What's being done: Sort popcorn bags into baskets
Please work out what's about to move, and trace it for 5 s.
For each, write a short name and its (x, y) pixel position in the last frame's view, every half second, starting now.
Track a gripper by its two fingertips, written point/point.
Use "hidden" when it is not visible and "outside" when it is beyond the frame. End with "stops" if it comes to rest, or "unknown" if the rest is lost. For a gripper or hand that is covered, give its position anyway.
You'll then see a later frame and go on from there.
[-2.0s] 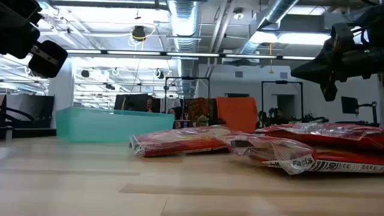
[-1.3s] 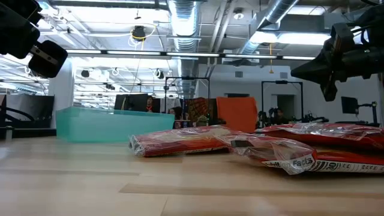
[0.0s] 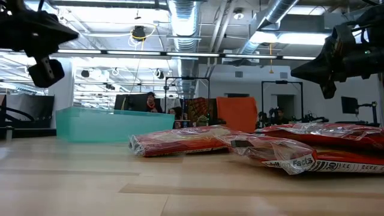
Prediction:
red popcorn bag: (183, 142) (183, 142) (183, 142) (183, 142) (183, 142) (183, 142) (184, 142) (186, 140) (169, 120) (145, 74) (138, 94)
robot's left gripper: (79, 35)/(79, 35) (90, 47)/(90, 47) (93, 53)/(93, 53) outside (145, 5)/outside (179, 90)/(186, 71) (179, 144)/(187, 131) (174, 157)/(175, 155) (182, 110)/(182, 109) (132, 64)/(133, 63) (128, 90)/(128, 90)
robot's right gripper: (292, 74)/(292, 76) (292, 72)/(292, 75) (292, 70)/(292, 73) (294, 37)/(293, 50) (293, 44)/(294, 60) (295, 48)/(295, 65) (296, 49)/(295, 65) (296, 49)/(295, 66) (296, 49)/(295, 66) stops

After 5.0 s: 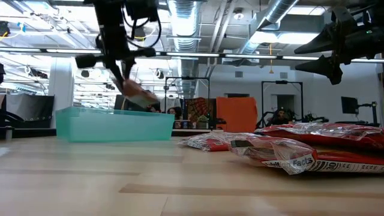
red popcorn bag: (138, 94) (141, 107) (142, 117) (142, 127) (143, 131) stops
red popcorn bag: (217, 142) (217, 142) (217, 142) (217, 142) (217, 142) (217, 142) (217, 141) (216, 139) (180, 86) (127, 90) (104, 103)
robot's left gripper: (128, 90)/(128, 90) (133, 109)/(134, 108) (132, 114)/(141, 109) (162, 95)/(174, 83) (207, 98)/(222, 86) (215, 138)/(234, 126) (208, 161)/(220, 157) (218, 149)/(219, 148) (188, 78)/(189, 77) (116, 84)/(117, 84) (92, 104)/(93, 104)
robot's right gripper: (295, 52)/(296, 68) (295, 52)/(296, 68) (295, 52)/(296, 68) (295, 52)/(296, 69) (295, 55)/(297, 71) (296, 57)/(297, 73) stops

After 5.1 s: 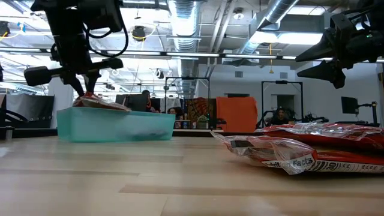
red popcorn bag: (101, 105) (103, 124) (105, 133) stops
red popcorn bag: hidden hidden hidden hidden hidden hidden hidden (264, 117) (229, 80) (174, 41) (152, 61)
robot's left gripper: (89, 105)/(90, 105) (82, 108)/(89, 106) (125, 97)/(140, 88) (221, 85)/(235, 71) (260, 126)/(279, 117) (261, 149)/(273, 145) (259, 143)/(259, 143) (241, 100)/(241, 100) (207, 53)/(207, 53) (163, 24)/(163, 24) (140, 45)/(140, 45)

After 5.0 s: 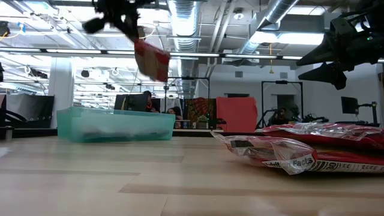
red popcorn bag: (152, 61) (140, 90) (139, 106) (136, 127) (136, 128) (138, 127) (141, 127) stops
robot's left gripper: (140, 45)/(140, 45) (134, 74)/(134, 74) (135, 87)/(135, 87) (136, 91)/(142, 86) (115, 101)/(117, 101) (106, 124)/(106, 124) (131, 128)/(131, 128) (137, 117)/(137, 117) (183, 74)/(188, 70) (238, 100)/(255, 87) (224, 59)/(237, 44)
robot's right gripper: (297, 64)/(299, 78) (296, 64)/(299, 78) (296, 65)/(300, 78) (296, 65)/(299, 78) (296, 65)/(300, 78) (296, 64)/(299, 78) (296, 64)/(299, 78) (296, 64)/(300, 78) (296, 65)/(300, 79) (298, 73)/(303, 86) (318, 118)/(320, 118)

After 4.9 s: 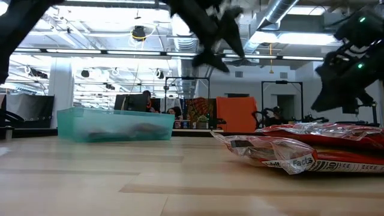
red popcorn bag: hidden hidden hidden hidden hidden hidden (236, 142) (211, 139) (179, 126) (143, 107) (106, 87)
robot's left gripper: (232, 73)/(245, 58) (185, 21)/(197, 9) (152, 4)/outside (133, 0)/outside (160, 40)/(179, 17) (171, 113)/(192, 91) (180, 146)/(202, 124) (189, 151)/(210, 128) (199, 133)/(200, 132) (176, 62)/(177, 61) (102, 69)/(103, 68)
robot's right gripper: (313, 110)/(317, 112) (316, 133)/(317, 133) (283, 142)/(284, 142) (215, 87)/(215, 88) (285, 74)/(288, 80) (275, 117)/(283, 123) (256, 142)/(263, 147) (225, 140)/(231, 146) (226, 94)/(230, 101) (247, 58)/(250, 64) (245, 62)/(248, 68)

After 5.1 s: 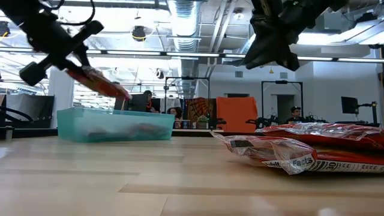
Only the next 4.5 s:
red popcorn bag: (99, 83) (94, 94) (103, 119) (107, 128) stops
red popcorn bag: hidden hidden hidden hidden hidden (305, 121) (305, 121) (305, 121) (276, 125) (205, 137)
red popcorn bag with nutrition label: (306, 154) (306, 154) (306, 154) (306, 154) (299, 159) (287, 167) (284, 171) (286, 172) stops
red popcorn bag: (327, 135) (327, 135) (327, 135) (327, 135) (322, 135) (314, 135) (311, 136) stops
robot's left gripper: (98, 77)/(98, 77) (92, 91)/(92, 90) (82, 105)/(96, 96) (94, 95)/(111, 81) (128, 77)/(141, 57) (124, 102)/(141, 82) (137, 111)/(154, 90) (142, 119)/(159, 99) (140, 145)/(159, 126) (143, 146)/(161, 127)
robot's right gripper: (244, 62)/(248, 67) (244, 62)/(247, 67) (244, 62)/(247, 68) (252, 68)/(255, 74) (371, 123)/(374, 123) (345, 142)/(345, 142) (243, 109)/(243, 109) (324, 137)/(325, 137) (299, 153)/(300, 152) (227, 107)/(227, 107)

